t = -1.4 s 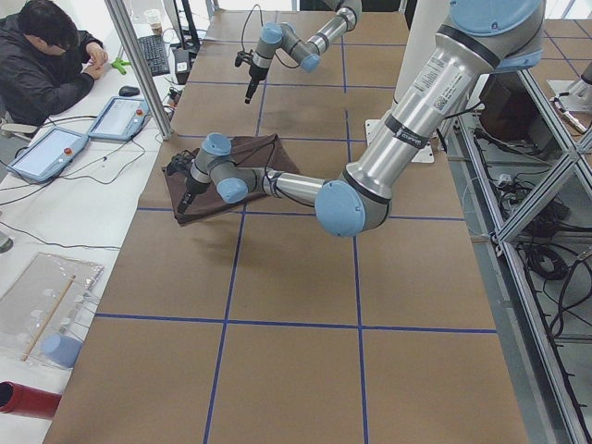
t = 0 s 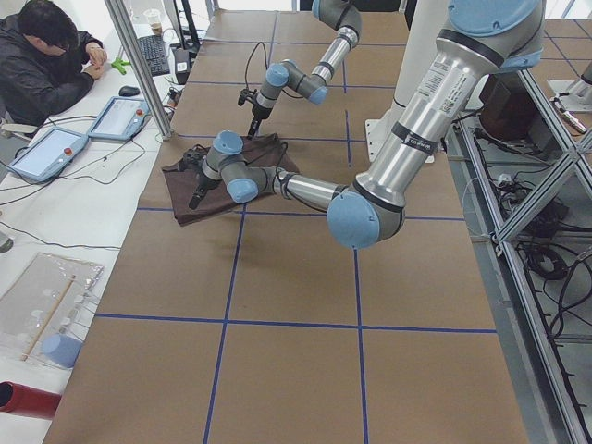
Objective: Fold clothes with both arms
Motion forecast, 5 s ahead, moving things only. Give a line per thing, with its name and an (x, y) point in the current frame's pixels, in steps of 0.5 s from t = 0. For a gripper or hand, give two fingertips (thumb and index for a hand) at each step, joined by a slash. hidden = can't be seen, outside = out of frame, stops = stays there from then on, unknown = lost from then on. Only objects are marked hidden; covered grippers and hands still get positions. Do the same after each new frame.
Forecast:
dark brown garment: (228, 176) (228, 176) (228, 176) (228, 176) (228, 176) (228, 176) (228, 176) (228, 176) (232, 174) (243, 167) (257, 159)
robot's right gripper: (248, 138)/(251, 133) (248, 139)/(251, 133) (249, 139)/(250, 135) (249, 137)/(249, 137) (249, 136)/(249, 136) (248, 139)/(251, 133) (248, 140)/(251, 133) (249, 139)/(251, 135) (250, 137)/(250, 137) (261, 133)/(261, 133) (290, 128)/(290, 128)

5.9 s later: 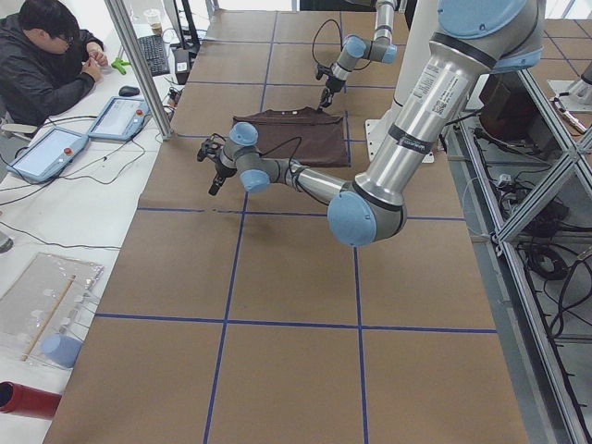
hand on the left: (91, 60)/(95, 60) (89, 60)/(94, 61) (87, 59)/(92, 61) (84, 57)/(89, 60) (82, 56)/(87, 58) (81, 55)/(87, 58) (81, 55)/(87, 58) (81, 55)/(87, 58) (81, 55)/(86, 58) (69, 52)/(75, 55) (54, 48)/(61, 50)
hand on the right: (93, 56)/(98, 63) (92, 56)/(95, 62) (90, 55)/(93, 61) (89, 55)/(92, 61) (88, 55)/(91, 61) (88, 55)/(91, 61) (88, 55)/(91, 61) (88, 55)/(90, 61) (87, 55)/(90, 61) (75, 52)/(78, 57) (60, 48)/(63, 53)
robot's right gripper: (317, 111)/(317, 111) (322, 115)/(321, 110) (332, 119)/(326, 108) (342, 121)/(333, 110) (341, 121)/(335, 114) (342, 121)/(337, 115) (339, 118)/(338, 118) (337, 115)/(337, 115) (338, 113)/(338, 113) (341, 113)/(341, 112) (341, 115)/(337, 105)

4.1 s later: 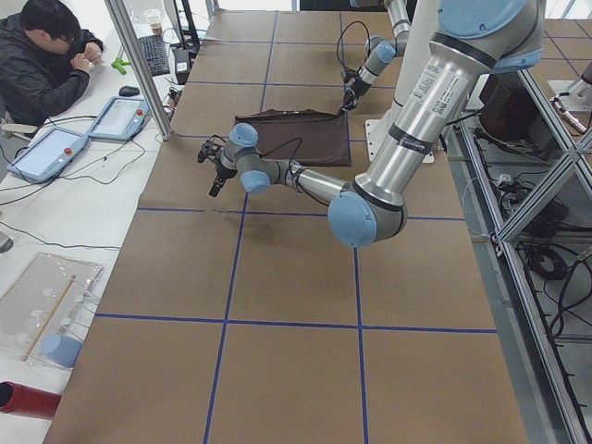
hand on the left: (80, 55)/(86, 58) (66, 51)/(72, 54) (51, 47)/(58, 50) (38, 43)/(45, 45) (27, 39)/(34, 42) (17, 36)/(24, 39) (12, 35)/(20, 38) stops
hand on the right: (87, 55)/(90, 61) (72, 51)/(75, 56) (57, 47)/(60, 52) (43, 42)/(46, 47) (32, 39)/(36, 44) (22, 35)/(26, 41) stops
robot's left gripper: (212, 195)/(222, 178) (213, 195)/(222, 178) (213, 195)/(222, 178) (215, 195)/(224, 177) (215, 195)/(225, 177) (216, 195)/(225, 177) (216, 195)/(225, 177) (216, 194)/(225, 177) (217, 192)/(226, 174) (245, 173)/(250, 154) (302, 164)/(302, 143)
robot's right gripper: (339, 113)/(339, 113) (341, 114)/(340, 110) (340, 114)/(335, 104) (332, 120)/(327, 106) (333, 121)/(328, 106) (332, 119)/(327, 104) (328, 115)/(323, 99) (322, 107)/(317, 92) (312, 104)/(308, 89) (307, 105)/(306, 94) (308, 95)/(311, 89)

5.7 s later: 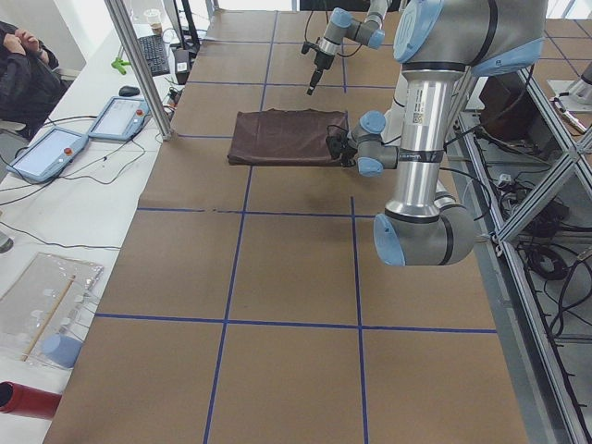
hand on the right: (18, 34)/(23, 41) (18, 34)/(23, 41) (19, 35)/(24, 41) (19, 35)/(24, 42) (33, 47)/(38, 53) (52, 63)/(57, 69) (66, 75)/(71, 81) stops
robot's left gripper: (339, 163)/(335, 153) (344, 165)/(340, 155) (346, 166)/(342, 155) (347, 164)/(343, 155) (348, 162)/(346, 155) (348, 159)/(347, 157) stops
robot's right gripper: (308, 94)/(311, 89) (308, 94)/(311, 89) (308, 94)/(311, 89) (307, 94)/(310, 89) (307, 94)/(310, 89) (308, 96)/(311, 90) (314, 103)/(320, 97) (327, 112)/(334, 103) (332, 118)/(338, 108) (333, 121)/(340, 111) (334, 123)/(340, 113)

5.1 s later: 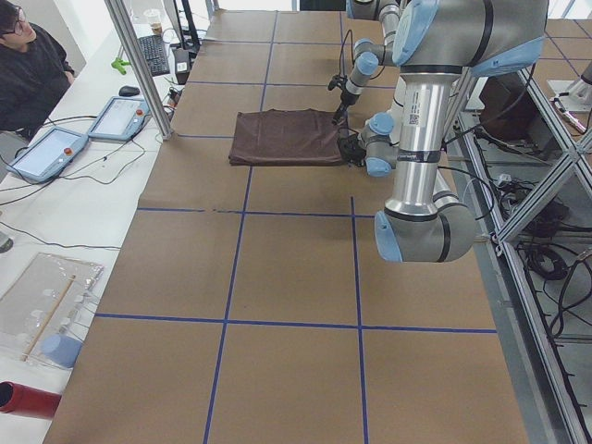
dark brown garment: (290, 138) (290, 138) (290, 138) (290, 138) (290, 138) (293, 137) (299, 133) (304, 132) (309, 134) stops
robot's left gripper: (349, 160)/(349, 159) (349, 160)/(349, 159) (349, 160)/(349, 159) (349, 160)/(349, 159) (349, 160)/(349, 159) (349, 160)/(349, 159) (352, 147)/(352, 147) (368, 110)/(368, 109) (355, 107)/(355, 106) (316, 119)/(316, 119) (286, 139)/(286, 138)
robot's right gripper: (333, 123)/(340, 113) (333, 123)/(340, 114) (332, 123)/(340, 114) (332, 122)/(339, 115) (333, 121)/(337, 118) (334, 119)/(334, 119) (334, 111)/(334, 111) (349, 86)/(349, 85) (339, 88)/(340, 88) (311, 98)/(312, 98) (293, 114)/(294, 113)

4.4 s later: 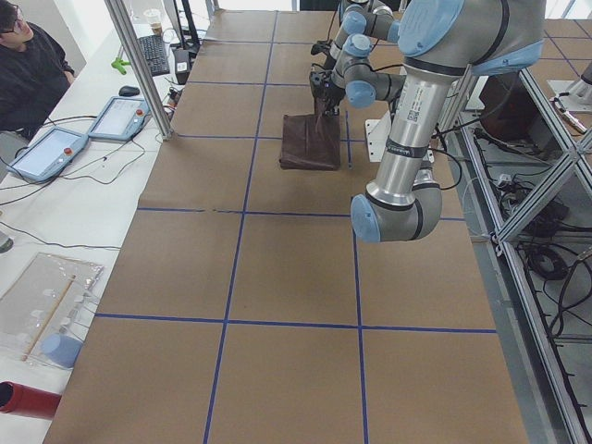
dark brown garment: (313, 136) (311, 138) (309, 140) (307, 142) (305, 142) (303, 142) (300, 141) (298, 139) stops
robot's left gripper: (325, 115)/(325, 115) (292, 134)/(292, 133) (280, 151)/(280, 150) (279, 155)/(279, 154) (279, 159)/(279, 152) (278, 161)/(278, 144) (278, 161)/(279, 143) (278, 161)/(279, 143) (279, 164)/(280, 147) (277, 169)/(277, 153) (268, 177)/(268, 162)
robot's right gripper: (318, 95)/(319, 95) (296, 110)/(297, 109) (289, 120)/(290, 120) (287, 119)/(288, 119) (282, 119)/(287, 113) (284, 121)/(291, 111) (286, 126)/(290, 113) (275, 120)/(278, 106) (264, 107)/(266, 93) (261, 100)/(263, 87) (261, 99)/(263, 86)

